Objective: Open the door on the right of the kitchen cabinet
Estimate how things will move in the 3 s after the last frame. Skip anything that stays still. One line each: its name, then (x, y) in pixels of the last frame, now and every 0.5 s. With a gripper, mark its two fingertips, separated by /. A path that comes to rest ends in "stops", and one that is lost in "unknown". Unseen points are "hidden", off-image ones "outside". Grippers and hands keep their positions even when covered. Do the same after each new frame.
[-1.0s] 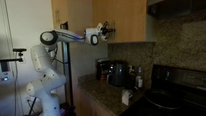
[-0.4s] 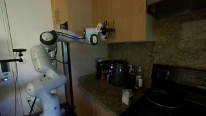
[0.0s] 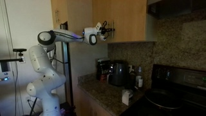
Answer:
wooden cabinet door with metal handle: (129, 21) (125, 21) (124, 21) stops
gripper: (114, 29)/(114, 29) (109, 28)/(109, 28) (107, 27)/(107, 27) (105, 25)/(105, 26) (105, 25)/(105, 25) (102, 13)/(102, 13) (111, 11)/(112, 11)

